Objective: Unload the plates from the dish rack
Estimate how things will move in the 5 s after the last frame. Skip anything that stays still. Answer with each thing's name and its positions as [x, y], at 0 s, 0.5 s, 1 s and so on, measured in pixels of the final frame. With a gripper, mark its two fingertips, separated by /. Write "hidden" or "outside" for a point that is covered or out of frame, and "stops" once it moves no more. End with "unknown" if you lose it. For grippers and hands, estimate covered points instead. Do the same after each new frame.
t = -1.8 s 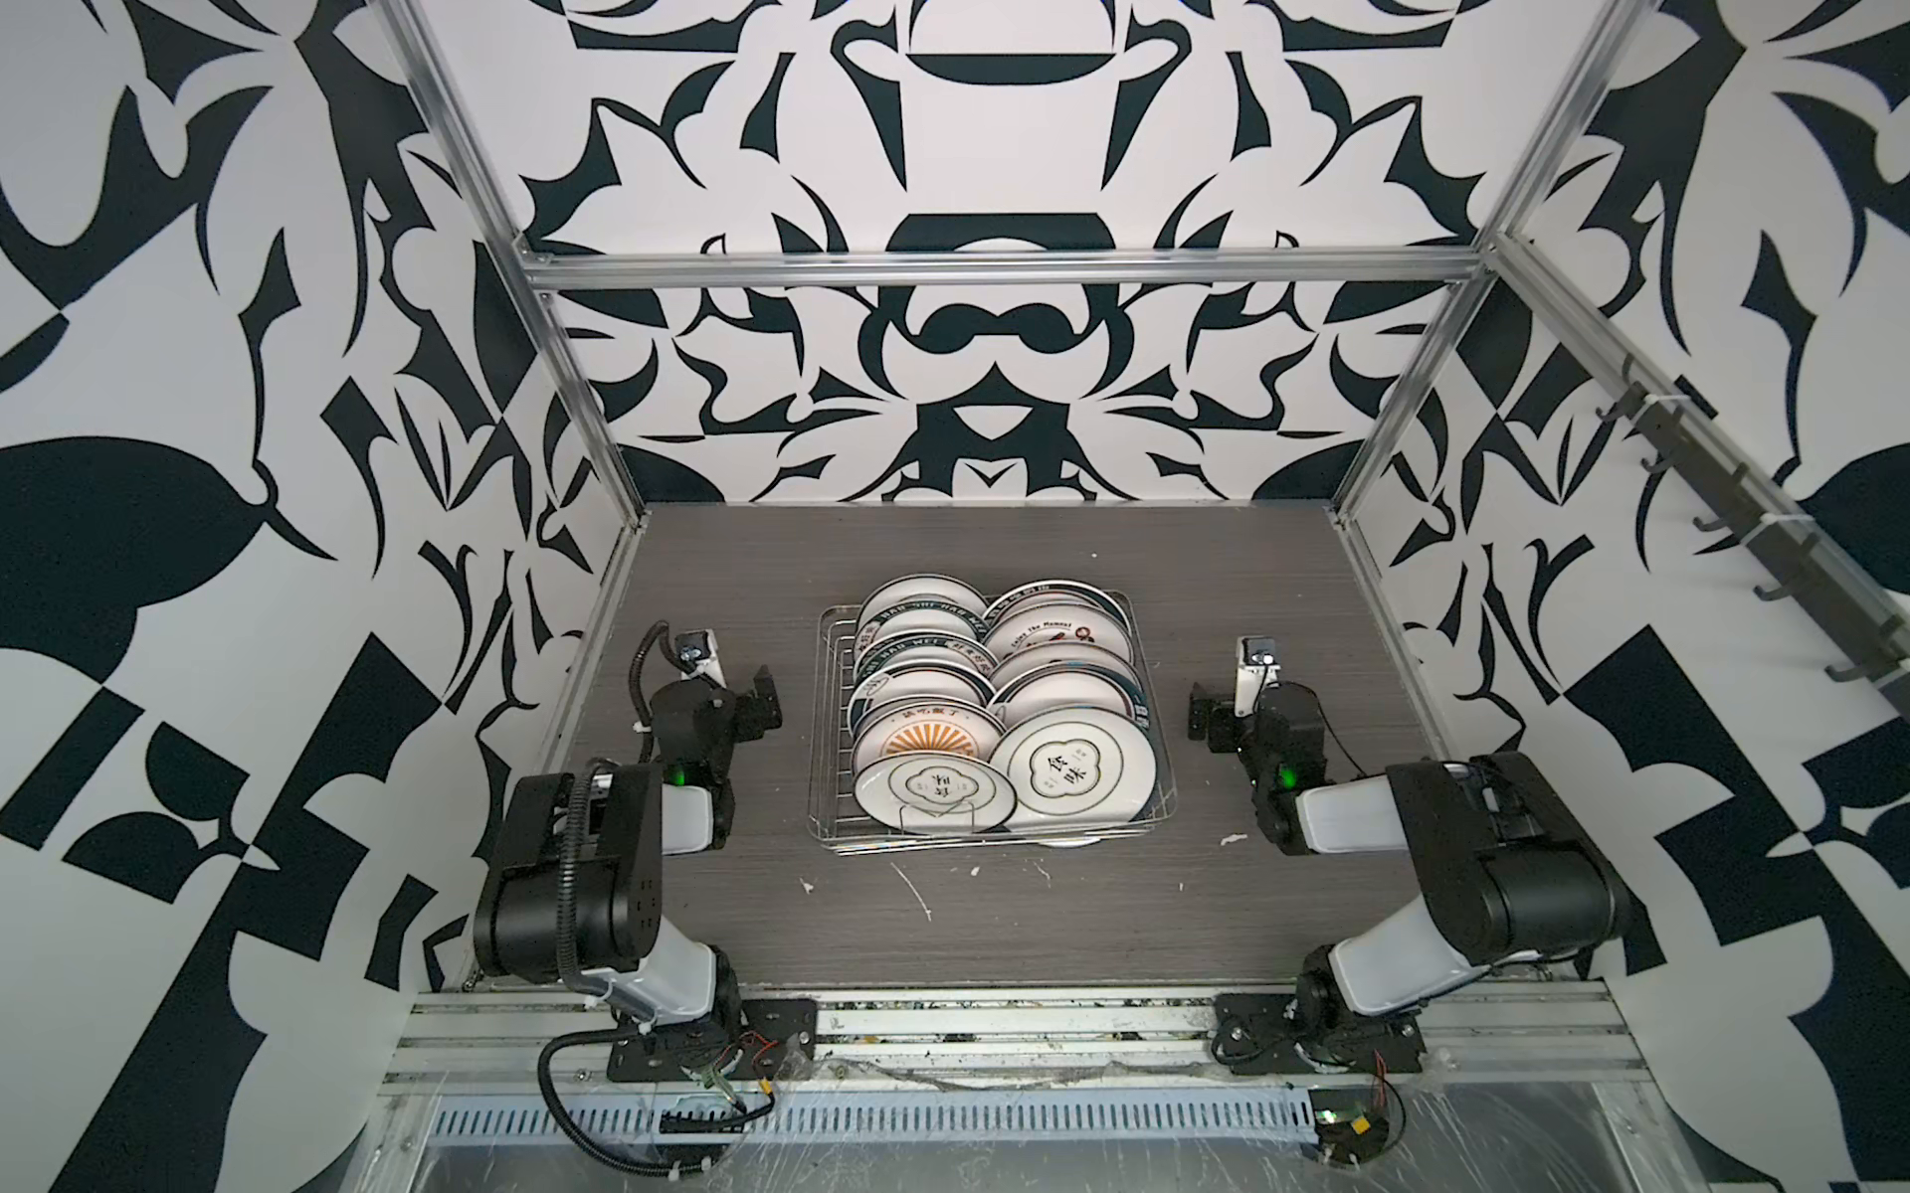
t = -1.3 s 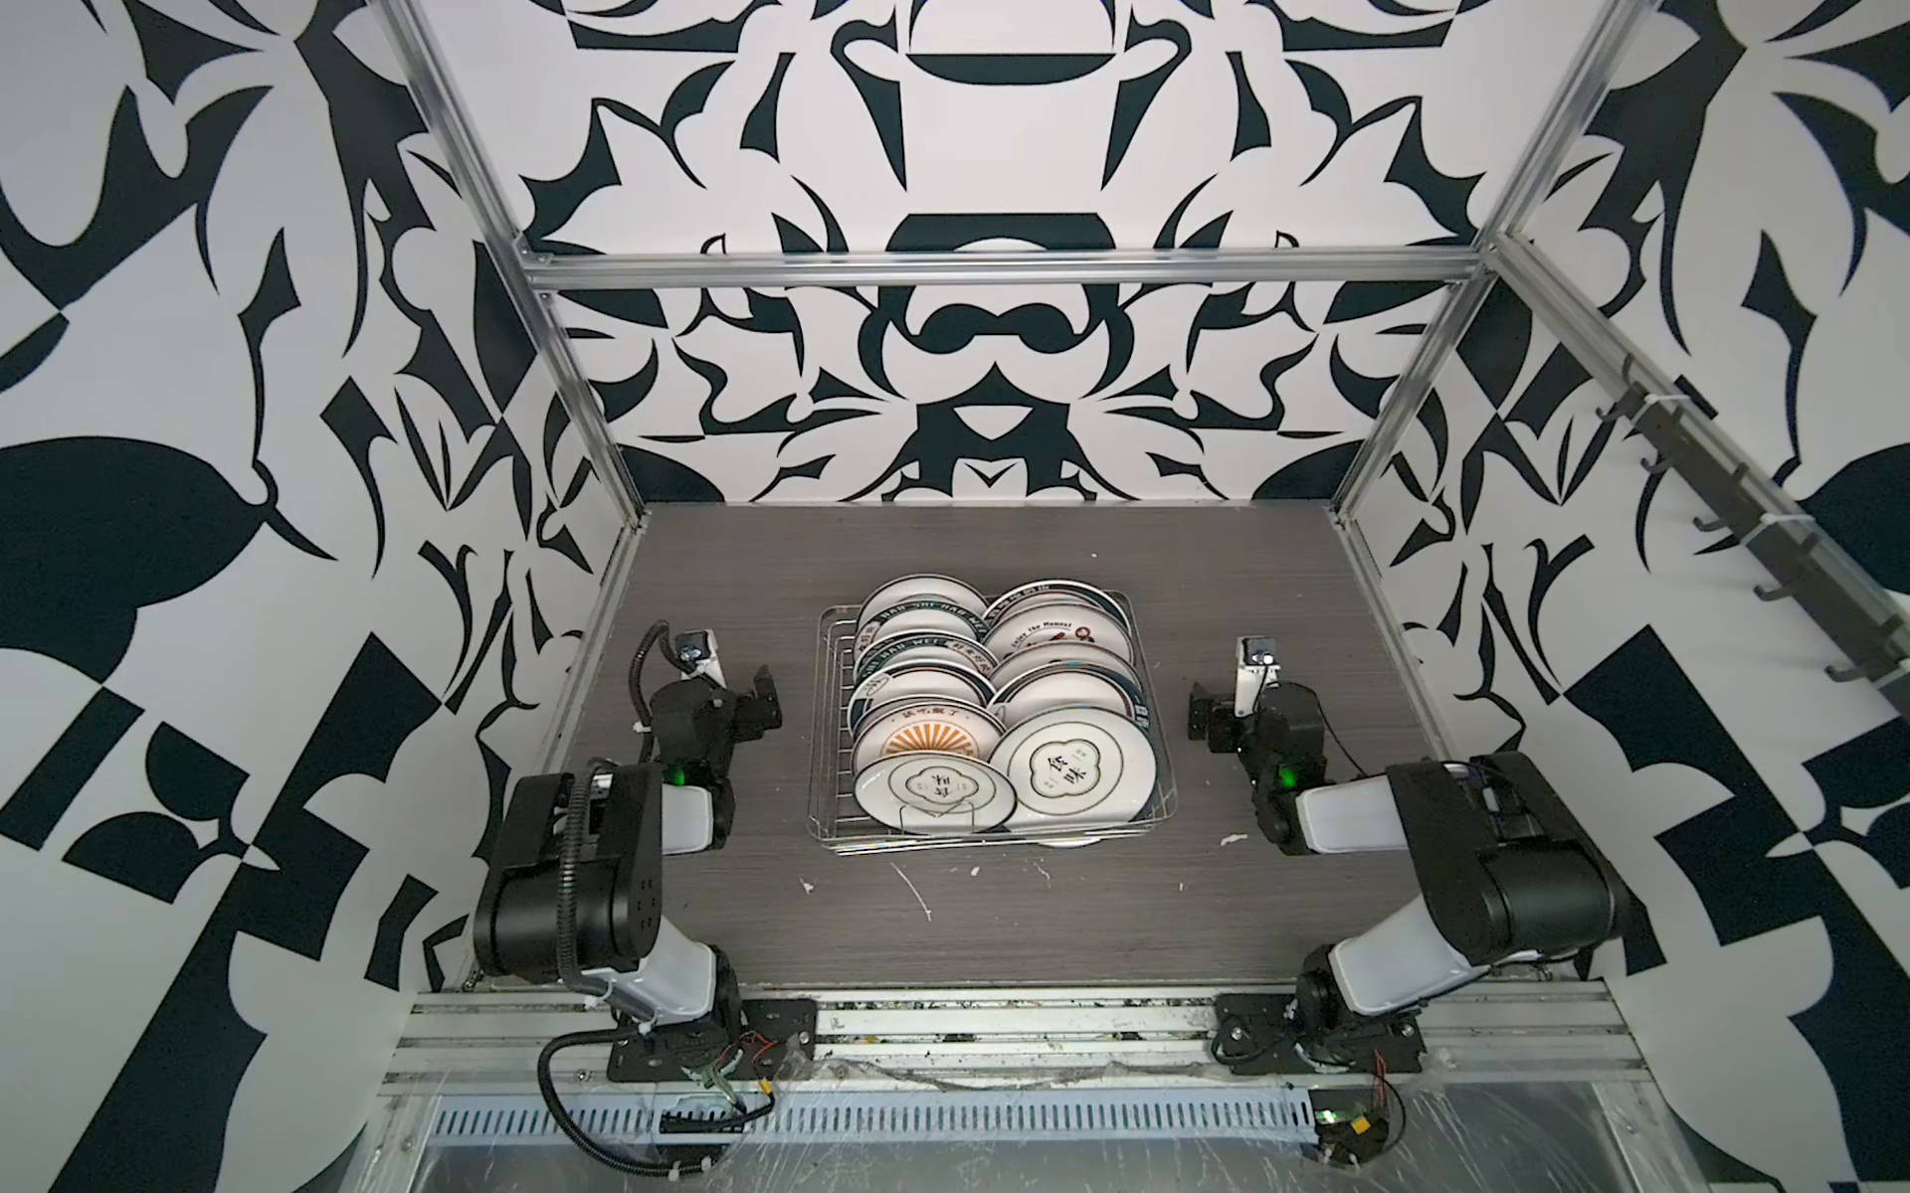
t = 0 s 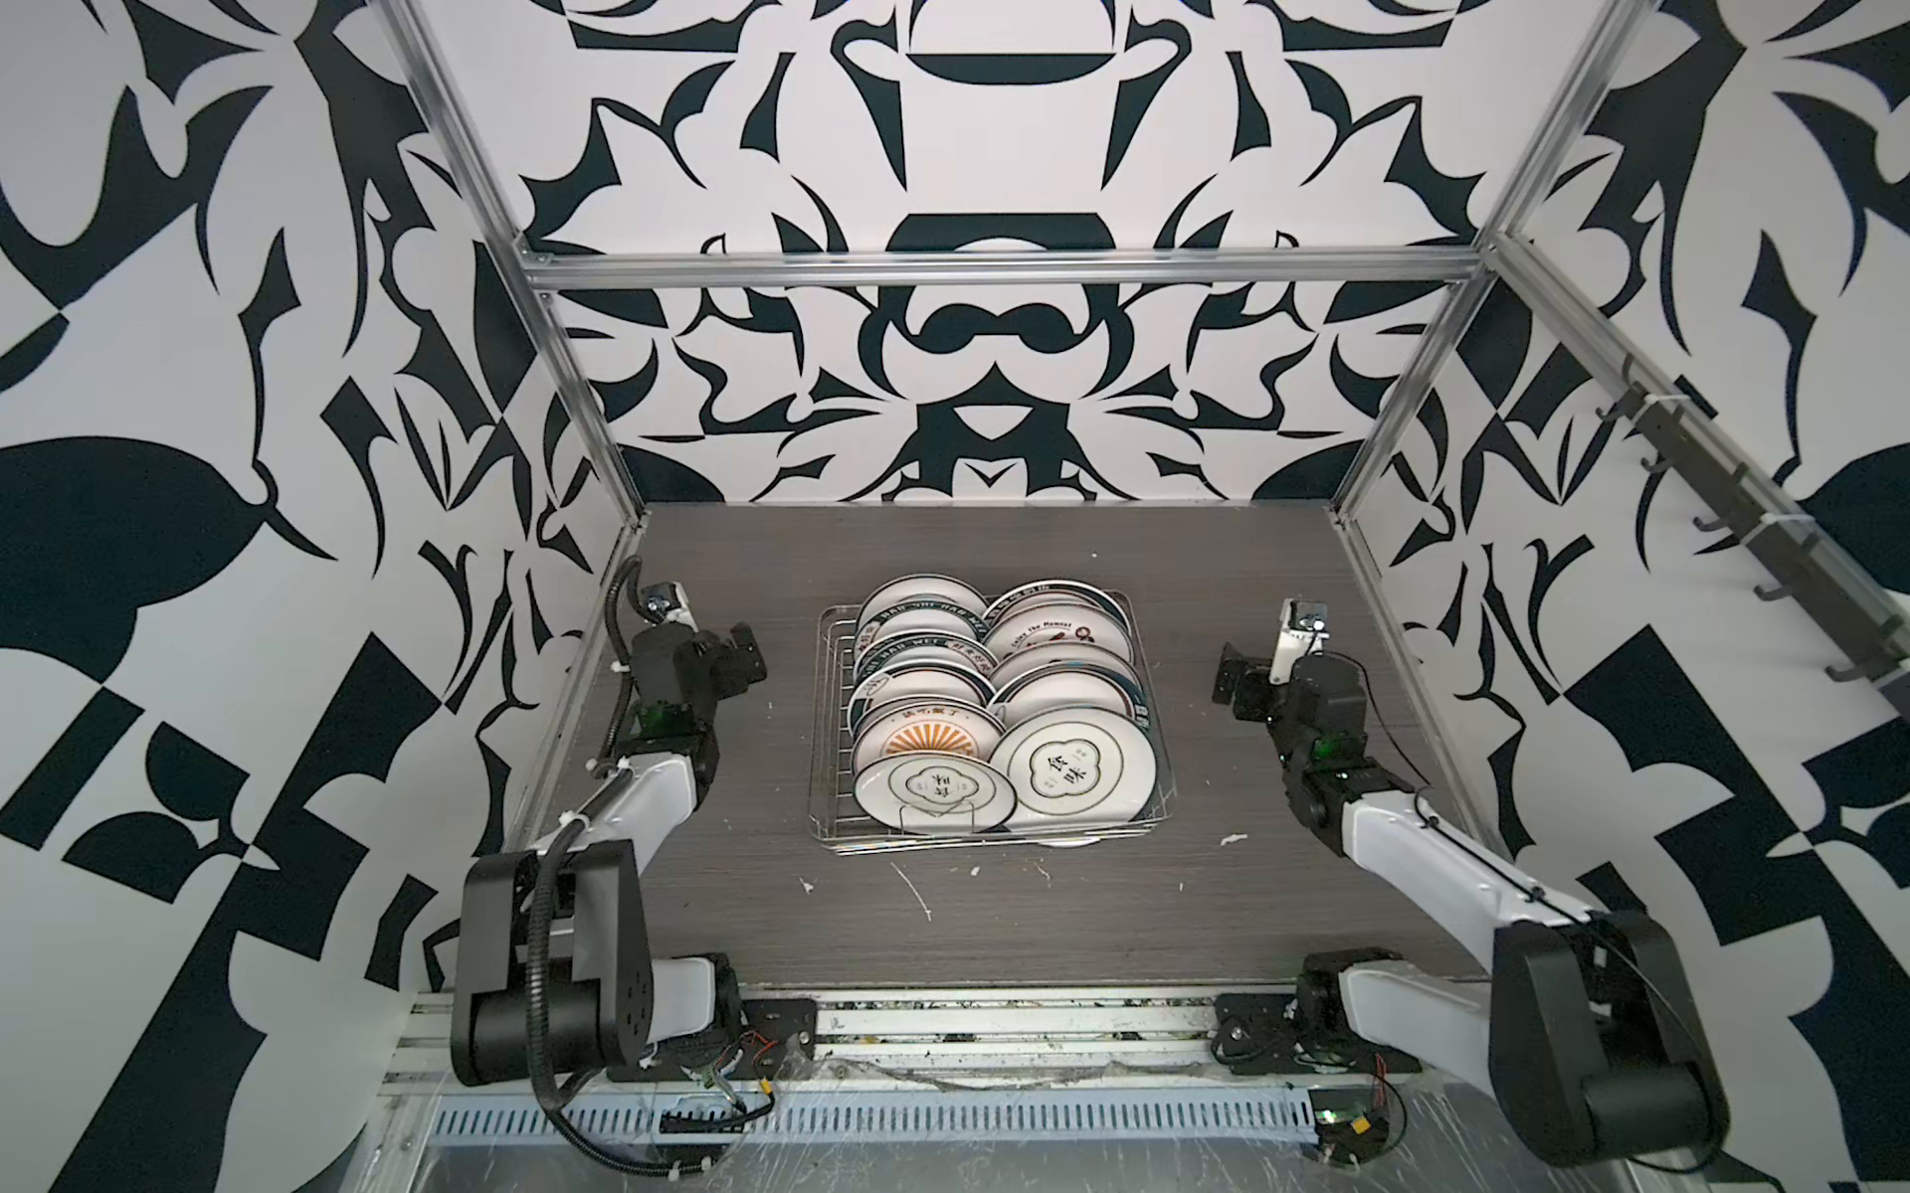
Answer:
wire dish rack: [991, 719] [991, 719] [991, 719] [993, 718] [997, 717] [1012, 710] [1071, 683] [1124, 670] [1168, 662] stops
large white plate with black characters: [1074, 772] [1074, 772] [1074, 772] [1076, 772] [1078, 770] [1092, 763] [1149, 731] [1200, 724] [1243, 724] stops
white plate with green and red rim: [1065, 725] [1065, 725] [1065, 725] [1067, 724] [1069, 723] [1083, 716] [1140, 689] [1196, 686] [1243, 688] [1248, 705] [1250, 706]
robot's left gripper: [668, 649]/[741, 626] [691, 676]/[754, 632] [752, 728]/[807, 677] [780, 734]/[828, 691] [805, 721]/[835, 696] [836, 676]/[860, 658] [890, 617]/[917, 600] [909, 583]/[959, 556] [873, 673]/[927, 649] [933, 770]/[982, 760] [963, 753]/[1008, 744]
robot's right gripper: [1226, 648]/[1306, 656] [1202, 625]/[1277, 641] [1136, 655]/[1207, 662] [1128, 656]/[1195, 661] [1133, 655]/[1194, 659] [1152, 650]/[1205, 657] [1203, 624]/[1241, 634] [1277, 614]/[1306, 627] [1310, 645]/[1339, 662] [1314, 690]/[1344, 709] [1315, 697]/[1345, 716]

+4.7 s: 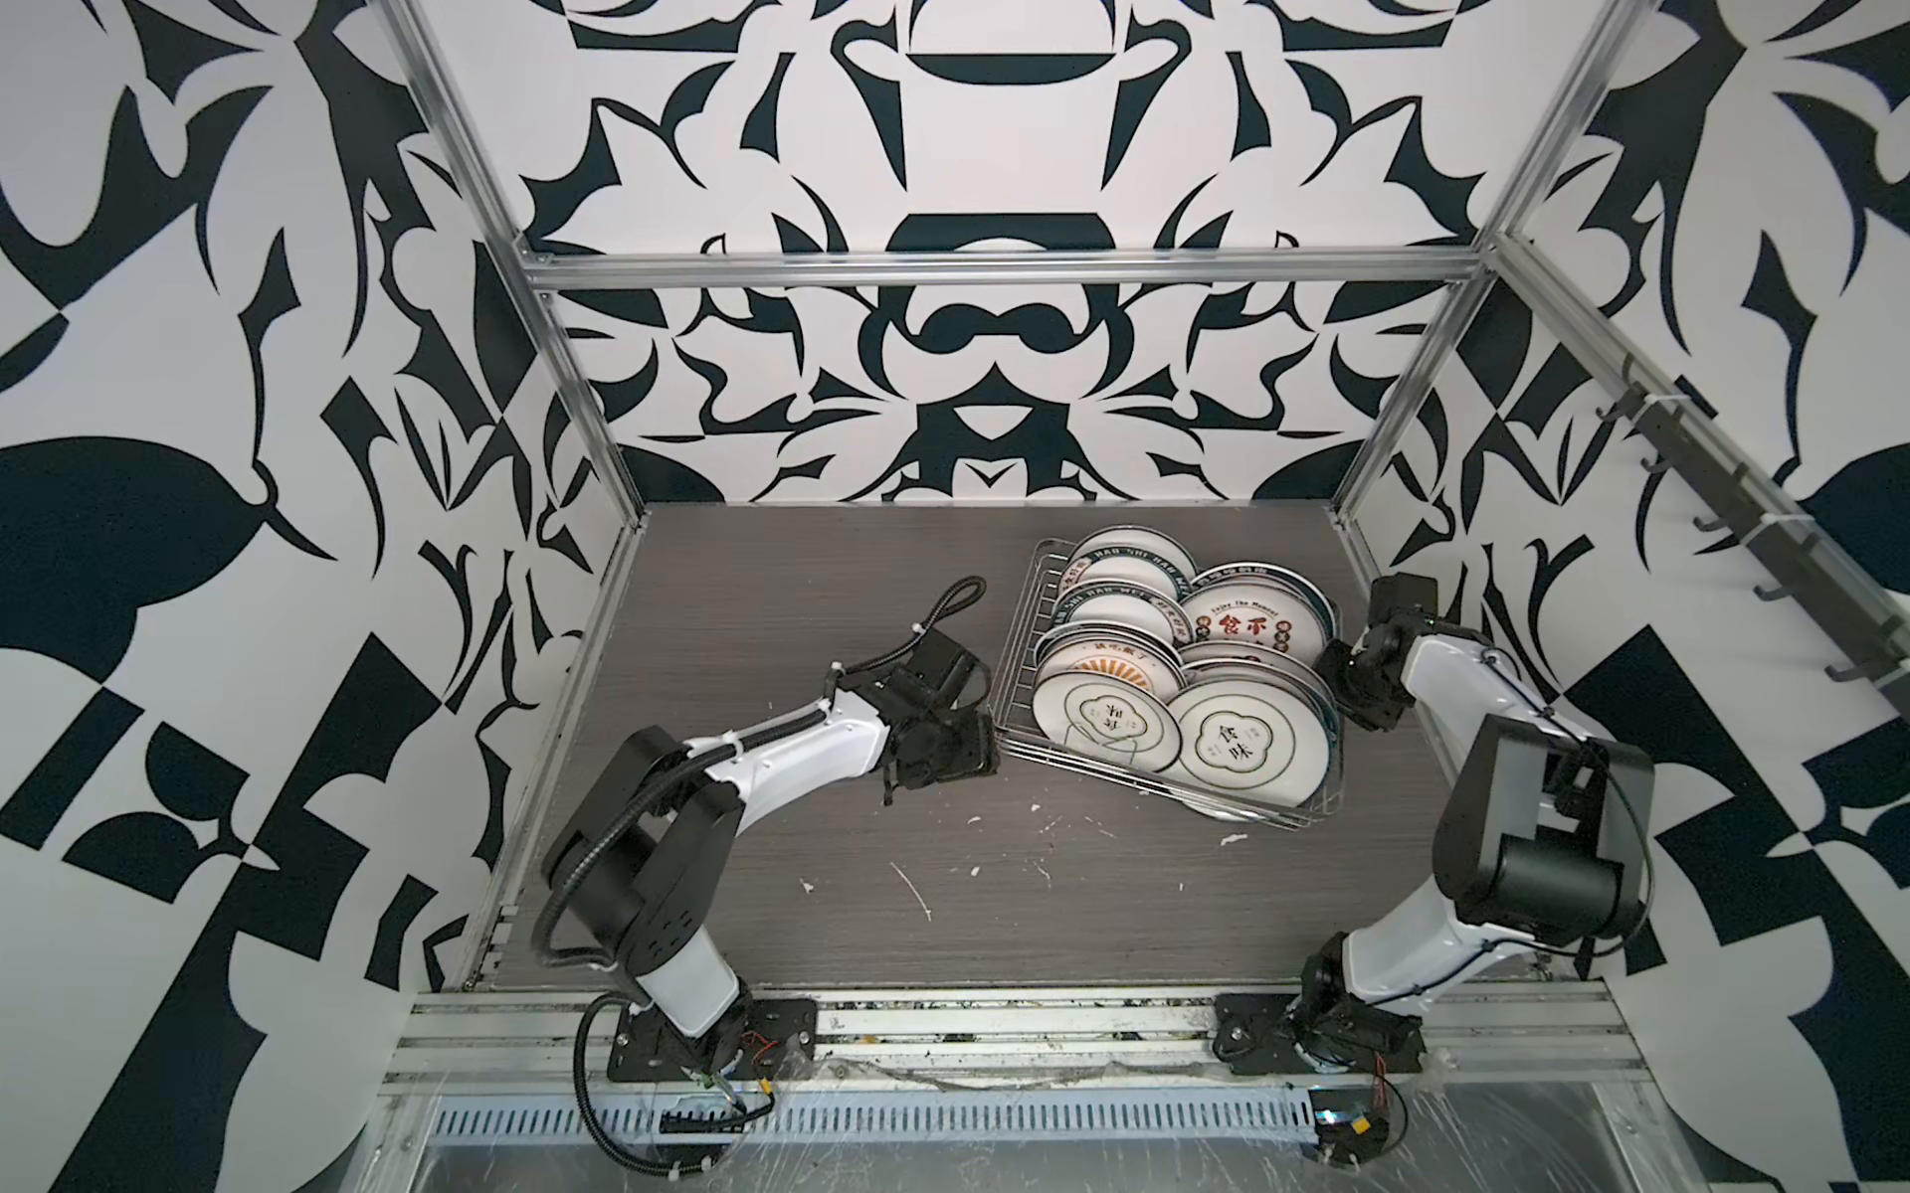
wire dish rack: [1176, 674] [1185, 662] [1191, 641] [1194, 629] stops
large white plate with black characters: [1245, 746] [1238, 734] [1221, 710] [1212, 698] [1212, 693] [1212, 692] [1212, 692] [1212, 692] [1209, 690] [1194, 679] [1208, 660]
white plate with green and red rim: [1250, 710] [1250, 704] [1238, 686] [1233, 674] [1233, 672] stops
robot's left gripper: [948, 768]/[996, 759] [974, 733]/[1018, 727] [980, 673]/[1022, 665] [994, 640]/[1034, 632] [992, 629]/[1036, 620] [918, 654]/[974, 640] [859, 676]/[926, 658] [817, 683]/[891, 657] [797, 685]/[874, 662] stops
robot's right gripper: [1313, 692]/[1343, 710] [1314, 699]/[1346, 718] [1319, 682]/[1362, 711] [1338, 675]/[1384, 709] [1350, 650]/[1396, 686] [1329, 616]/[1371, 648] [1239, 642]/[1283, 660] [1226, 658]/[1265, 671] [1232, 669]/[1254, 672] [1228, 673]/[1239, 674] [1249, 670]/[1256, 671]

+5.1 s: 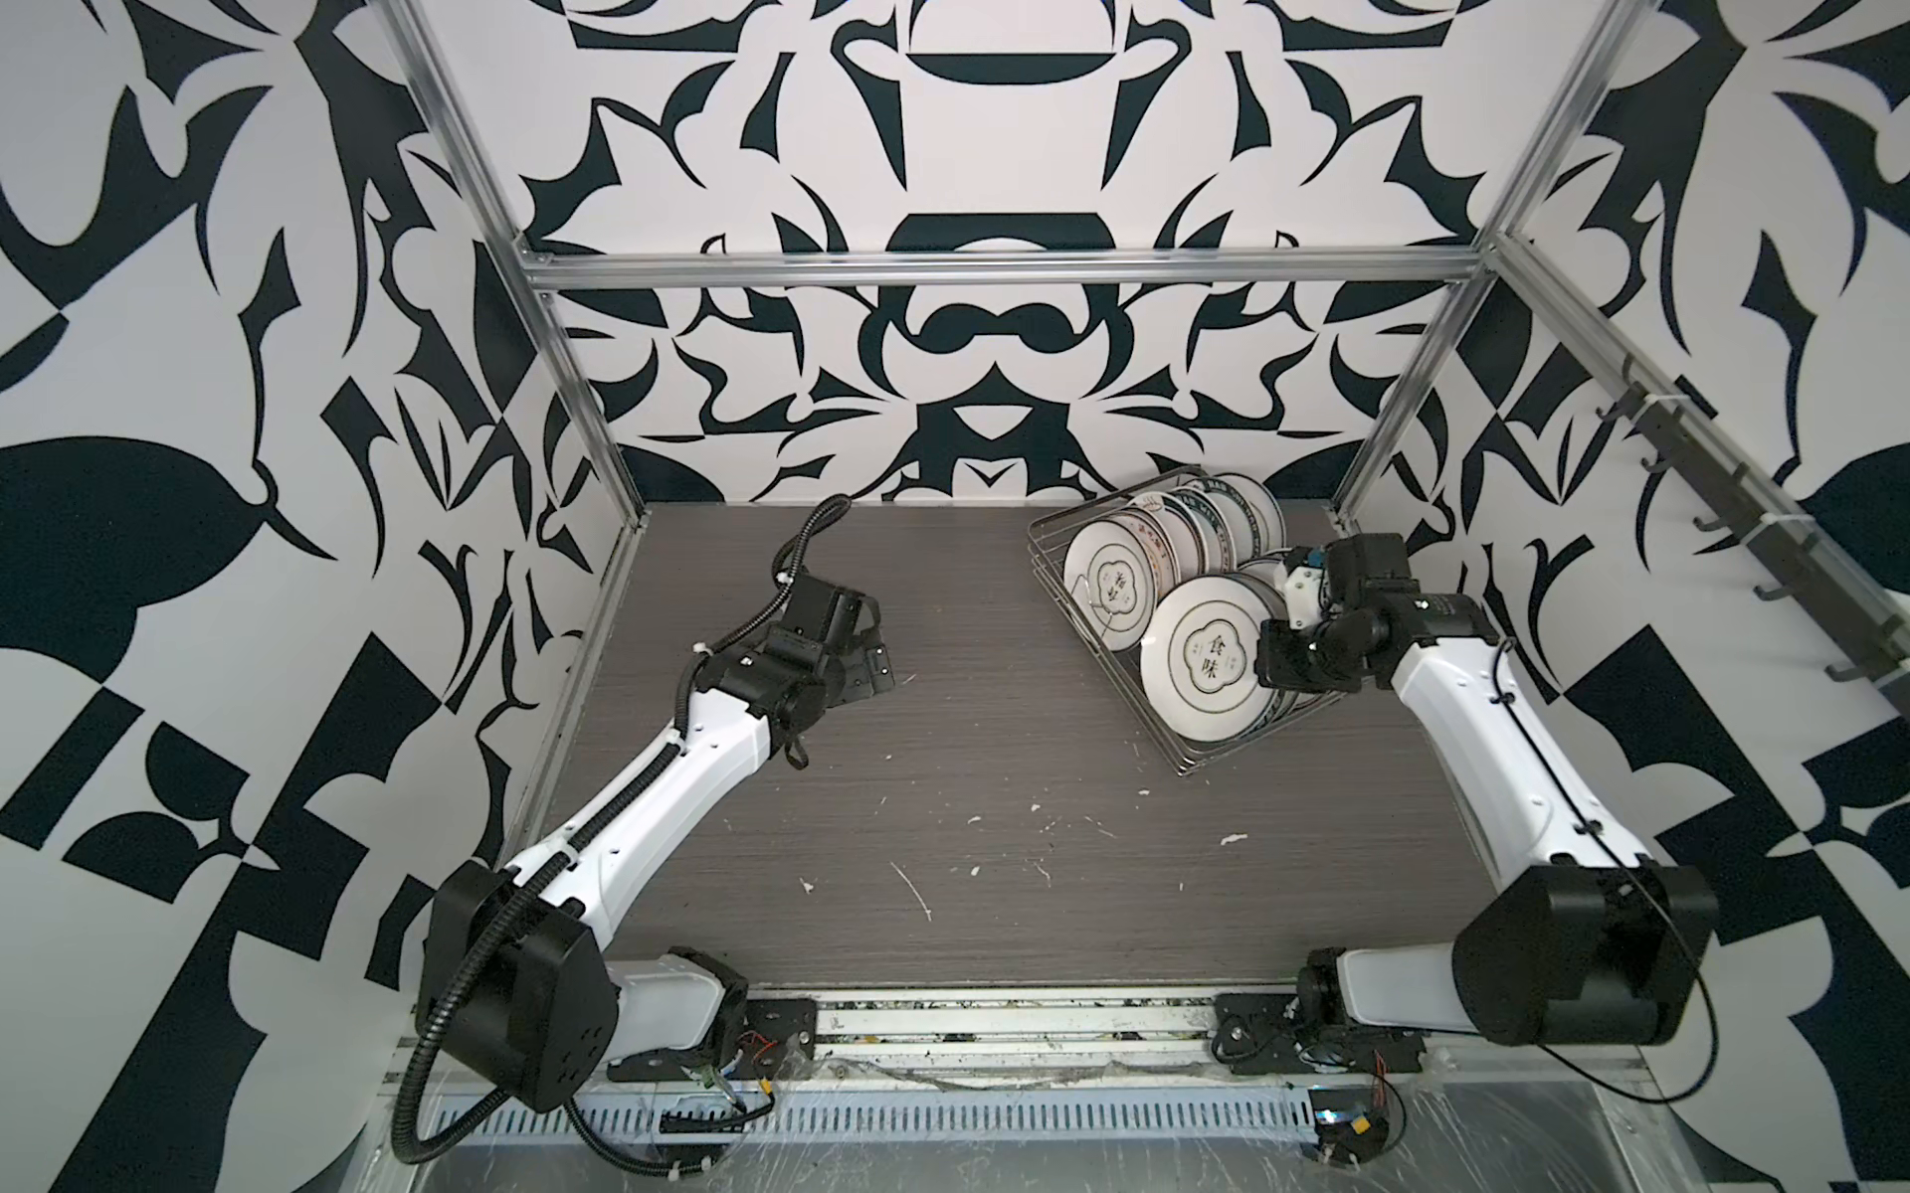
large white plate with black characters: [1212, 656] [1236, 623] [1227, 583] [1137, 570] [1011, 608] [929, 639] [906, 633] [888, 643] [870, 647] [831, 660] [782, 669]
robot's left gripper: [795, 679]/[873, 657] [796, 677]/[873, 655] [791, 671]/[870, 645] [788, 705]/[863, 674] [812, 712]/[881, 679] [817, 715]/[879, 680] [827, 689]/[868, 659] [836, 675]/[850, 661] [826, 670]/[830, 665] [768, 689]/[772, 685] [733, 691]/[736, 686]
robot's right gripper: [1254, 667]/[1261, 668] [1281, 640]/[1288, 641] [1285, 614]/[1291, 616] [1190, 604]/[1193, 607] [1050, 637]/[1053, 639] [976, 662]/[979, 664] [951, 657]/[954, 660] [934, 666]/[937, 670] [919, 670]/[929, 683] [937, 636]/[970, 654] [1074, 635]/[1123, 638]

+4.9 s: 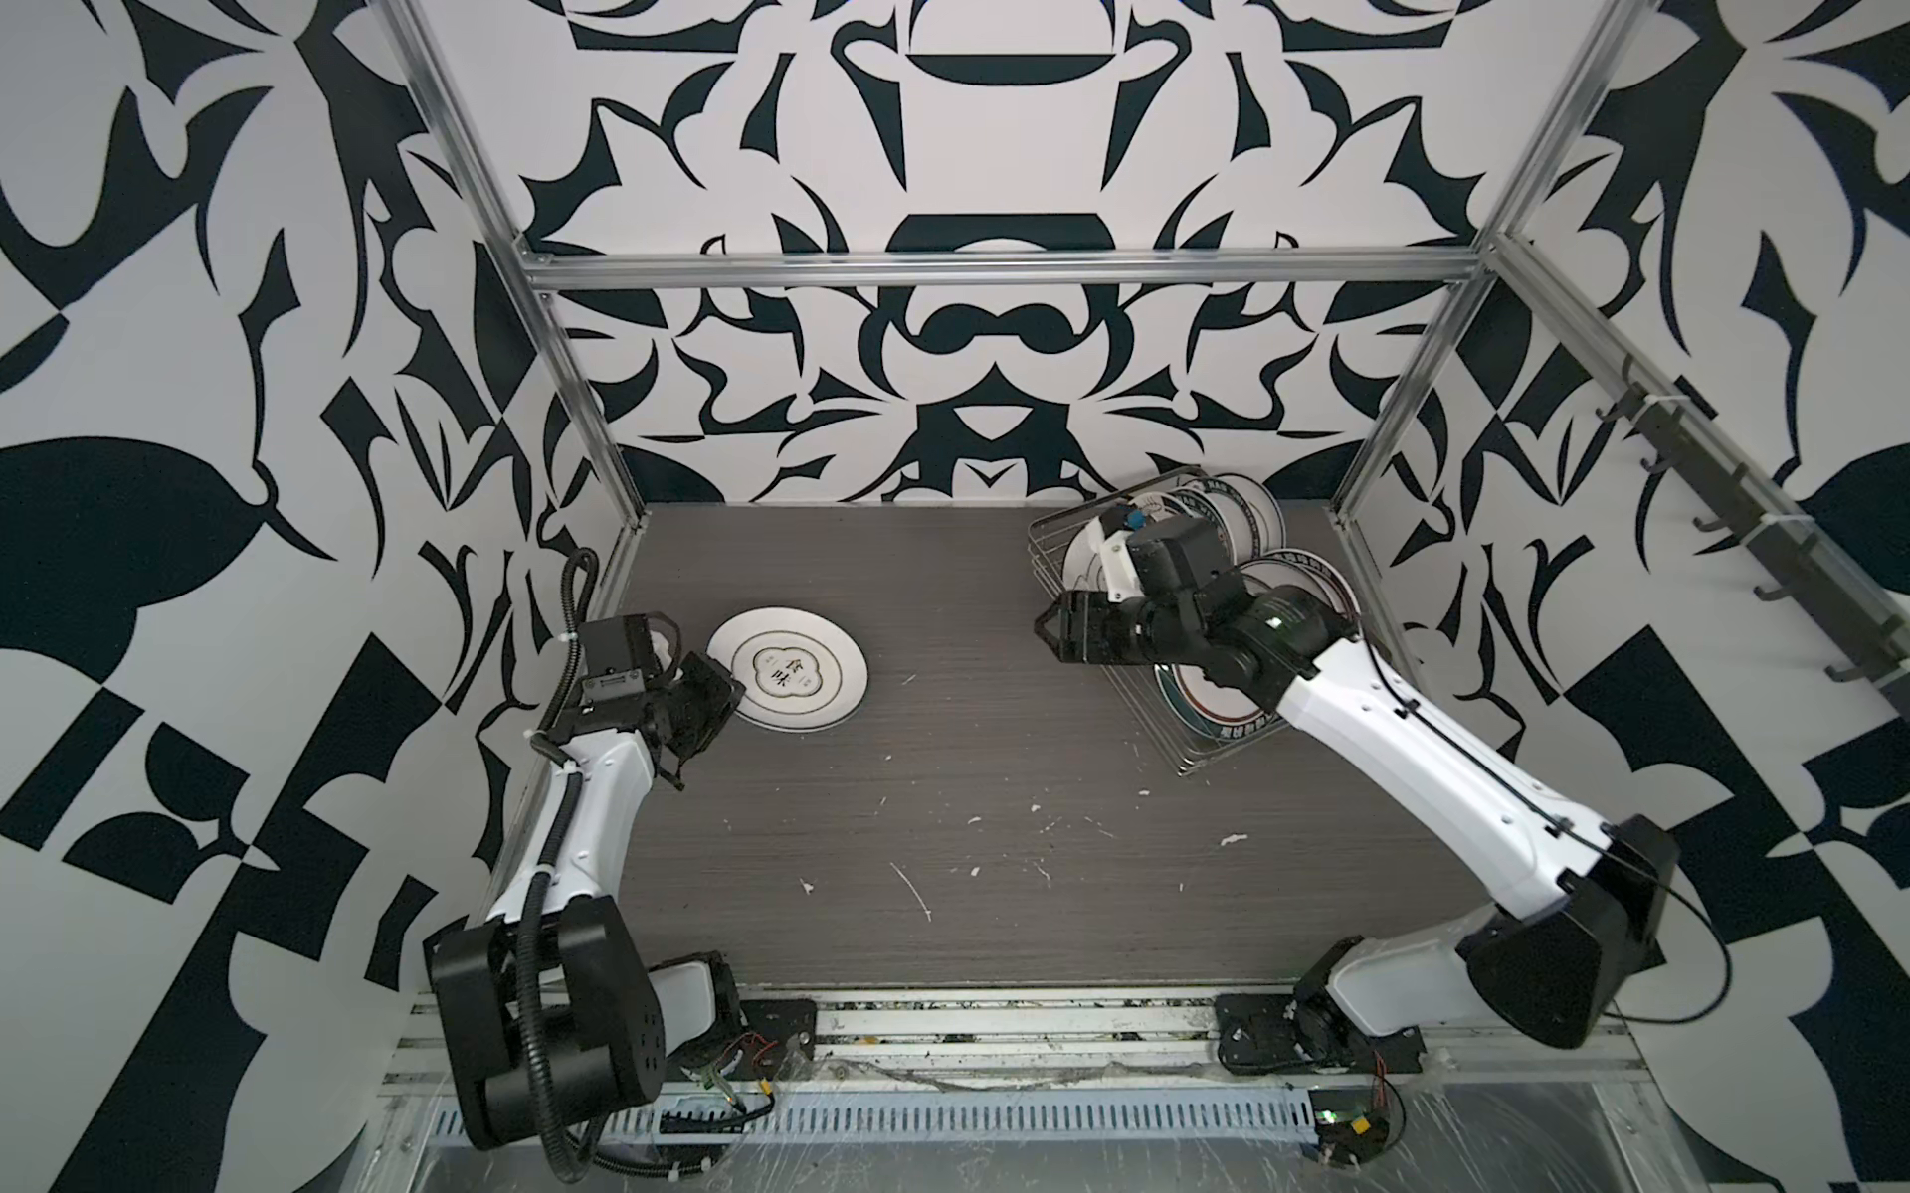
robot's left gripper: [737, 691]/[740, 686] [726, 693]/[730, 688] [723, 692]/[727, 687] [718, 704]/[730, 687] [716, 715]/[732, 691] [686, 703]/[714, 664] [685, 665]/[717, 626] [739, 699]/[773, 661] [757, 701]/[794, 663] [768, 706]/[807, 669] [773, 705]/[815, 667]
robot's right gripper: [1040, 626]/[1088, 628] [1166, 662]/[1219, 669] [1199, 685]/[1258, 692] [1201, 687]/[1261, 693] [1203, 691]/[1264, 697] [1224, 662]/[1288, 667] [1236, 641]/[1297, 644] [1229, 635]/[1283, 638] [1233, 638]/[1286, 641] [1237, 643]/[1289, 645] [1235, 656]/[1275, 657]

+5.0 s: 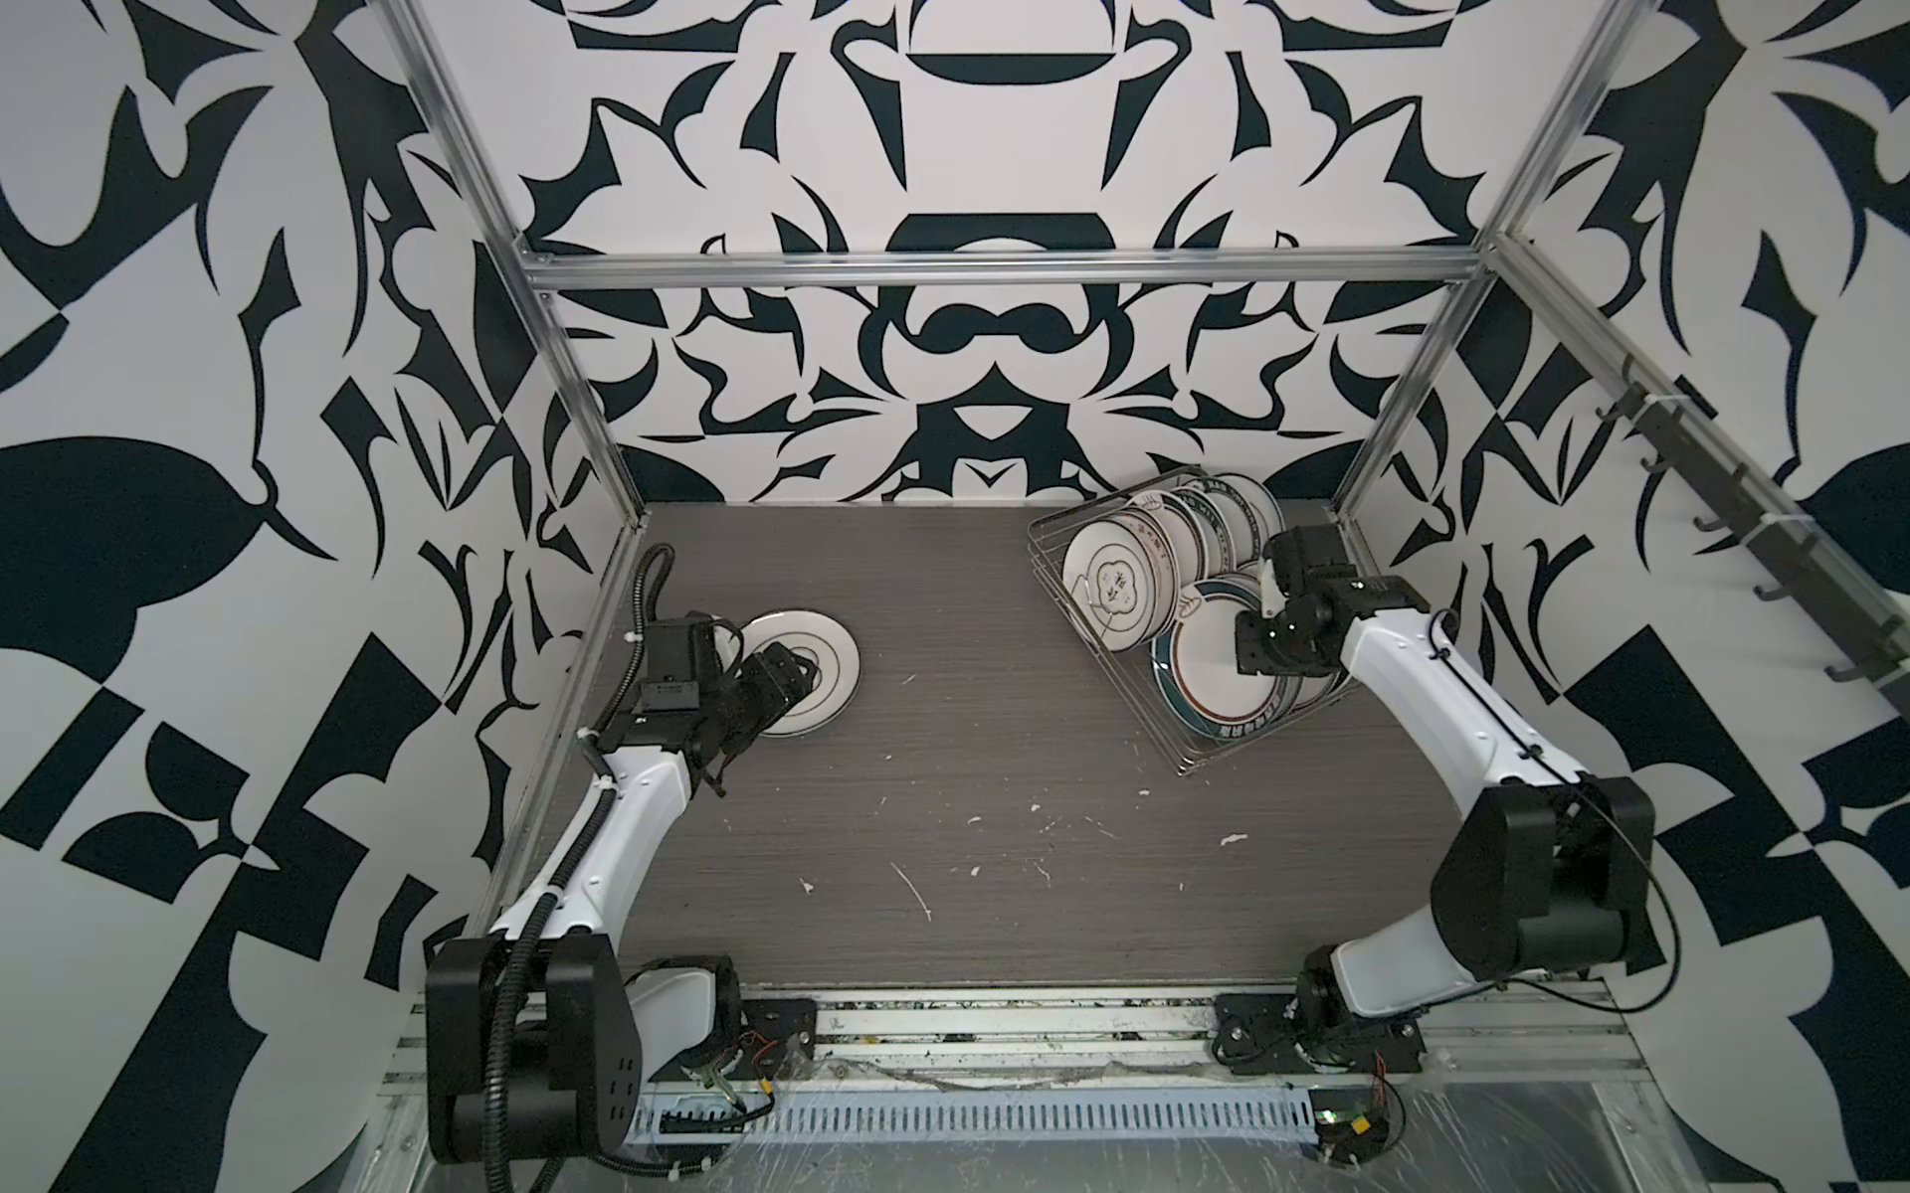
white plate with green and red rim: [1224, 656] [1215, 653] [1220, 649] [1237, 627] [1197, 602] [1037, 608] [929, 653] [872, 650] [858, 647] [850, 650] [799, 666]
robot's left gripper: [772, 704]/[814, 667] [774, 708]/[819, 670] [768, 713]/[822, 668] [759, 720]/[814, 674] [753, 722]/[809, 674] [768, 713]/[820, 665] [799, 718]/[835, 673] [808, 702]/[835, 665] [816, 694]/[828, 677] [814, 685]/[818, 680] [758, 703]/[761, 699]
robot's right gripper: [1237, 655]/[1277, 657] [1227, 659]/[1250, 660] [1237, 660]/[1247, 660] [1266, 655]/[1276, 655] [1251, 602]/[1259, 604] [1059, 634]/[1066, 638] [947, 672]/[953, 676] [888, 677]/[892, 682] [874, 674]/[877, 680] [864, 674]/[875, 692] [896, 642]/[926, 659]

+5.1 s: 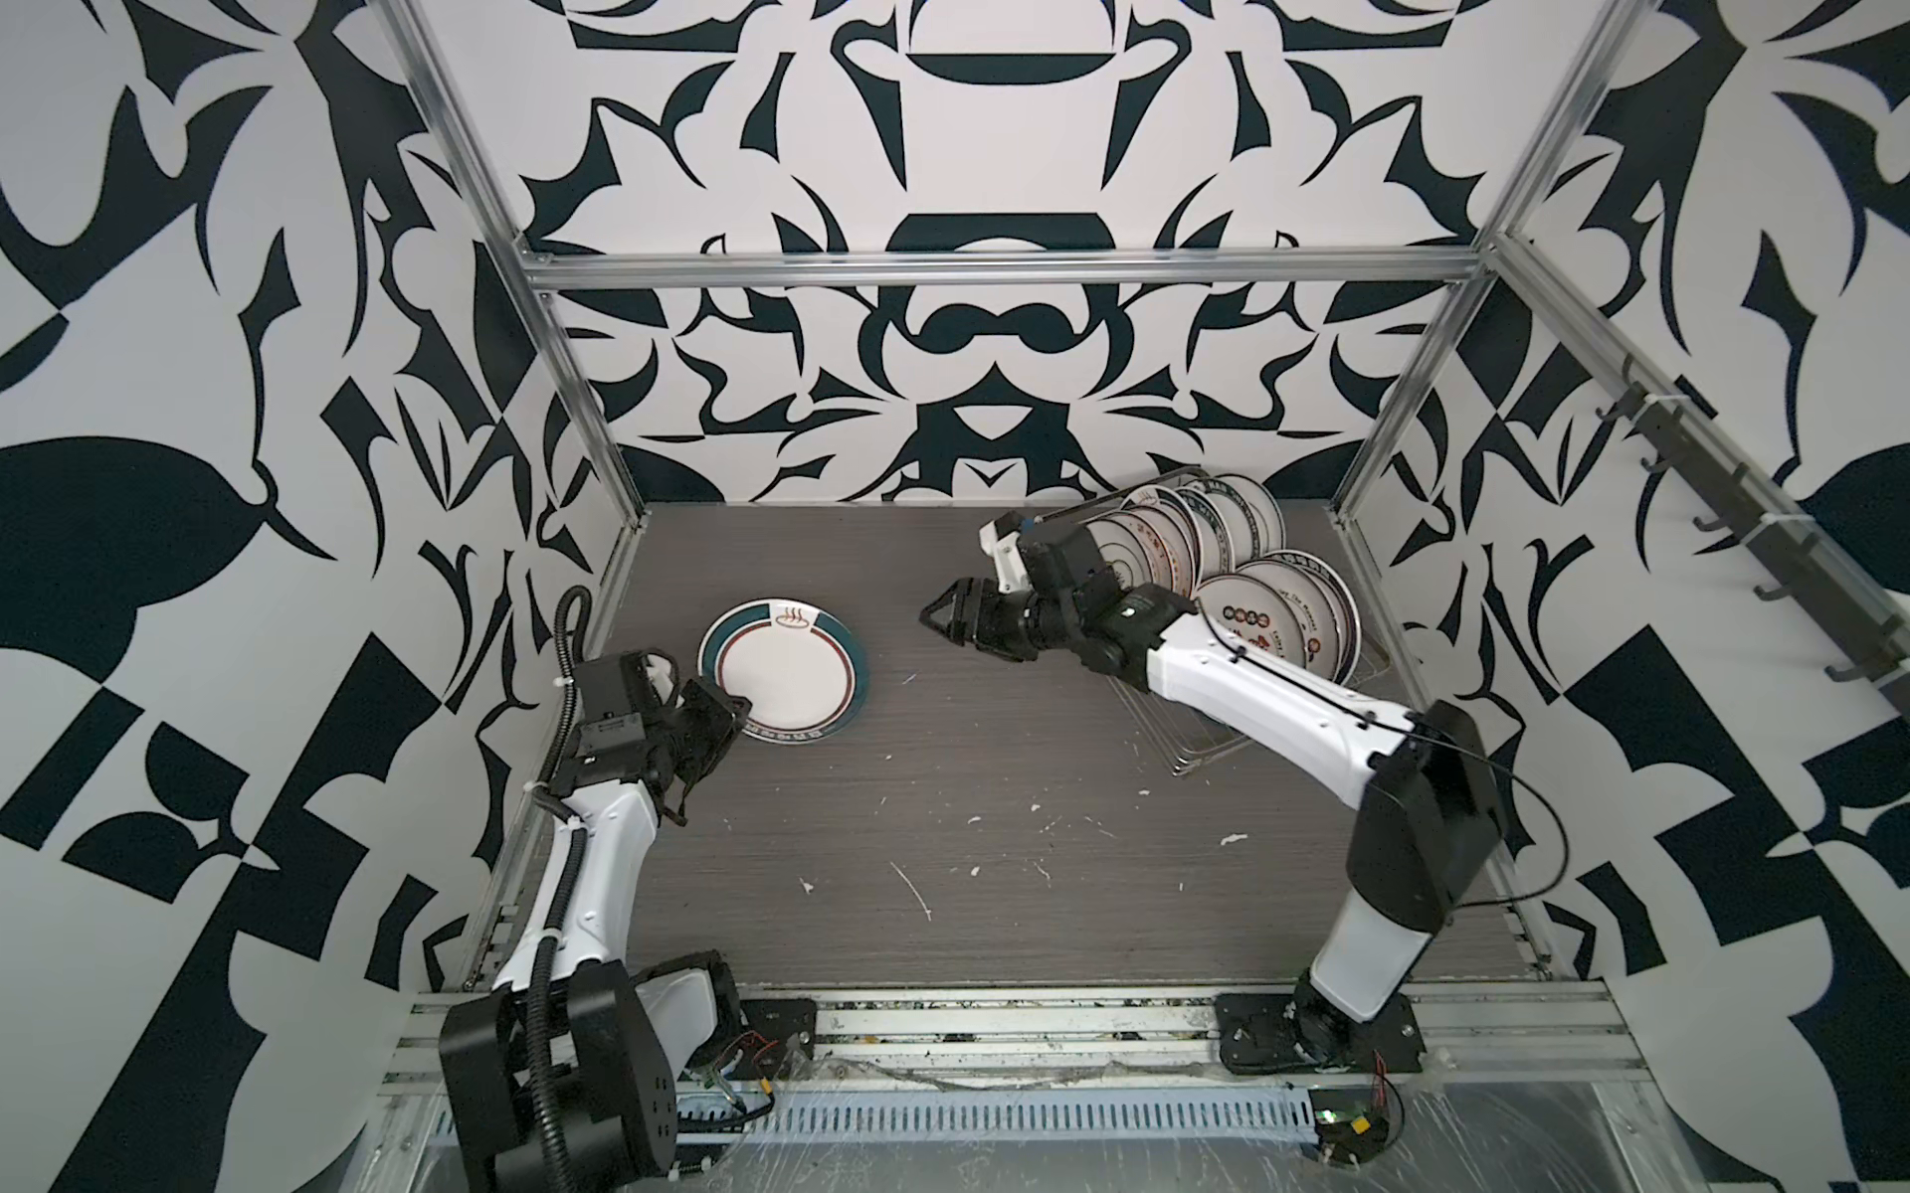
robot's left gripper: [744, 708]/[747, 703] [728, 717]/[731, 712] [728, 721]/[732, 713] [730, 735]/[738, 721] [722, 733]/[742, 702] [719, 721]/[743, 685] [679, 692]/[727, 633] [803, 573]/[869, 541] [936, 621]/[1007, 605] [959, 649]/[1034, 641] [935, 681]/[1008, 673]
robot's right gripper: [922, 618]/[958, 630] [1074, 616]/[1121, 624] [1123, 648]/[1175, 657] [1136, 658]/[1195, 667] [1147, 663]/[1209, 673] [1147, 665]/[1211, 675] [1166, 652]/[1243, 667] [1244, 596]/[1331, 615] [1262, 620]/[1341, 639] [1258, 633]/[1320, 648] [1249, 648]/[1292, 657]

